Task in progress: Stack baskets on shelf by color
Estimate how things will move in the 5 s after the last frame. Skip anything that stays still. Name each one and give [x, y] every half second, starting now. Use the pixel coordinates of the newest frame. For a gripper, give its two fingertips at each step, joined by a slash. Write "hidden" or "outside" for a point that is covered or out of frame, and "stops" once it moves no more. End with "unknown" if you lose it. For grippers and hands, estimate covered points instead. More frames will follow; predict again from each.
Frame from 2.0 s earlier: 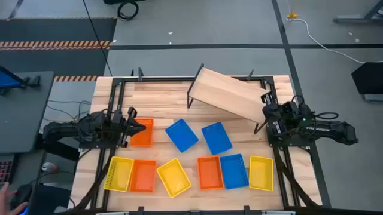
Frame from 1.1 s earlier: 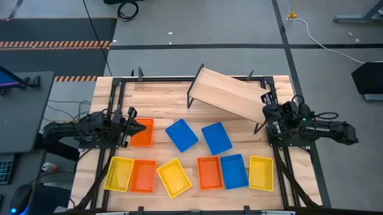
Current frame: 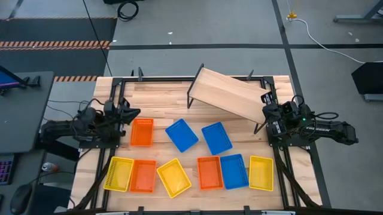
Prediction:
orange plastic basket: [142, 132] [142, 132] [142, 132] [142, 132] [142, 132] [142, 132] [142, 132] [142, 132] [144, 131] [147, 130] [150, 129]
robot's left gripper: [141, 109]/[141, 110] [159, 95]/[159, 96] [174, 76]/[174, 77] [174, 72]/[174, 73] [173, 80]/[173, 82] [152, 99]/[157, 103] [143, 111]/[151, 114] [147, 126]/[155, 126] [147, 129]/[155, 130] [150, 133]/[156, 135] [156, 133]/[157, 133]
robot's right gripper: [263, 109]/[262, 108] [264, 104]/[264, 104] [253, 82]/[253, 82] [225, 71]/[225, 71] [213, 63]/[212, 63] [199, 95]/[198, 95] [205, 120]/[206, 119] [217, 115]/[217, 112] [222, 110]/[221, 106] [224, 108]/[223, 105] [222, 104]/[222, 102]

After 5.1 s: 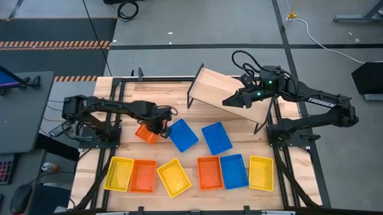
orange plastic basket: [151, 128] [167, 99] [184, 79] [202, 81] [203, 82] [205, 73] [215, 86] stops
robot's left gripper: [159, 131]/[160, 131] [172, 102]/[172, 102] [193, 81]/[193, 81] [207, 84]/[208, 85] [209, 86]/[209, 87] [206, 82]/[208, 84] [204, 80]/[210, 84] [202, 76]/[208, 80] [196, 75]/[200, 81] [194, 90]/[197, 97] [192, 95]/[194, 102]
robot's right gripper: [222, 103]/[222, 102] [229, 87]/[226, 86] [247, 70]/[242, 68] [256, 78]/[253, 76] [253, 81]/[251, 79] [253, 81]/[251, 79] [253, 82]/[251, 79] [246, 87]/[247, 84] [230, 99]/[230, 93] [226, 108]/[225, 100] [226, 104]/[225, 95]

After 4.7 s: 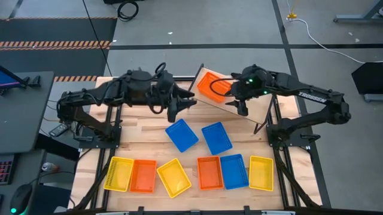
orange plastic basket: [214, 87] [214, 87] [216, 87] [225, 88] [223, 88] [217, 86] [210, 83] stops
robot's left gripper: [194, 95]/[197, 102] [190, 99]/[191, 106] [189, 104]/[190, 112] [189, 107]/[190, 113] [190, 106]/[190, 112] [191, 100]/[192, 107] [189, 100]/[189, 107] [188, 98]/[188, 105] [185, 93]/[187, 99] [187, 88]/[192, 94] [196, 84]/[199, 91]
robot's right gripper: [225, 104]/[225, 95] [225, 98]/[224, 90] [228, 101]/[227, 93] [226, 103]/[225, 102] [219, 104]/[220, 104] [204, 99]/[204, 99] [200, 95]/[201, 93] [199, 97]/[201, 94] [205, 95]/[208, 91] [225, 87]/[227, 83] [243, 93]/[245, 89]

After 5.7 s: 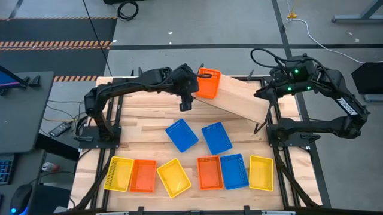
robot's left gripper: [196, 89]/[197, 98] [200, 92]/[199, 100] [198, 91]/[197, 98] [198, 92]/[197, 98] [196, 92]/[196, 97] [196, 86]/[196, 91] [198, 91]/[197, 95] [196, 90]/[196, 95] [196, 105]/[197, 110] [183, 131]/[187, 138] [185, 143]/[189, 150]
robot's right gripper: [253, 96]/[256, 93] [254, 96]/[256, 93] [254, 96]/[256, 93] [254, 96]/[256, 93] [254, 96]/[256, 93] [254, 97]/[256, 94] [254, 97]/[256, 94] [254, 97]/[256, 94] [254, 99]/[256, 96] [256, 104]/[256, 101] [259, 108]/[259, 105]

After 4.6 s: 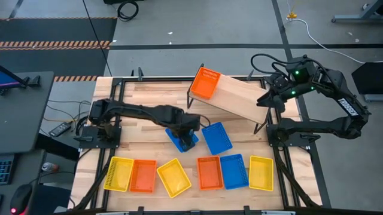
blue plastic basket: [182, 135] [182, 135] [182, 135] [181, 134] [191, 136] [214, 121] [230, 109] [231, 100] [229, 93] stops
robot's left gripper: [183, 135]/[187, 143] [183, 143]/[188, 150] [186, 141]/[190, 149] [184, 146]/[186, 148] [191, 146]/[191, 147] [203, 133]/[203, 134] [222, 121]/[222, 122] [223, 113]/[223, 113] [222, 102]/[222, 106] [229, 95]/[229, 100] [224, 88]/[226, 93]
robot's right gripper: [256, 105]/[257, 102] [259, 108]/[259, 105] [258, 106]/[260, 103] [258, 105]/[260, 102] [257, 104]/[259, 101] [261, 103]/[263, 102] [269, 103]/[271, 103] [267, 101]/[269, 101] [267, 101]/[269, 101] [264, 100]/[266, 99] [257, 101]/[260, 99]

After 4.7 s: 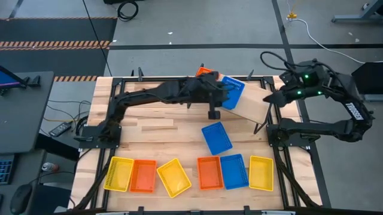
robot's left gripper: [229, 92]/[229, 97] [225, 93]/[226, 98] [223, 106]/[225, 109] [224, 112]/[225, 115] [221, 112]/[222, 115] [213, 116]/[214, 119] [208, 125]/[210, 132] [215, 138]/[218, 146] [212, 152]/[214, 160] [211, 160]/[212, 169] [209, 171]/[208, 180]
robot's right gripper: [262, 100]/[264, 99] [253, 102]/[256, 98] [256, 98]/[260, 93] [246, 93]/[251, 88] [243, 91]/[247, 87] [250, 98]/[255, 94] [253, 120]/[256, 117] [262, 144]/[264, 139] [267, 174]/[269, 164] [270, 197]/[272, 184] [269, 201]/[271, 188]

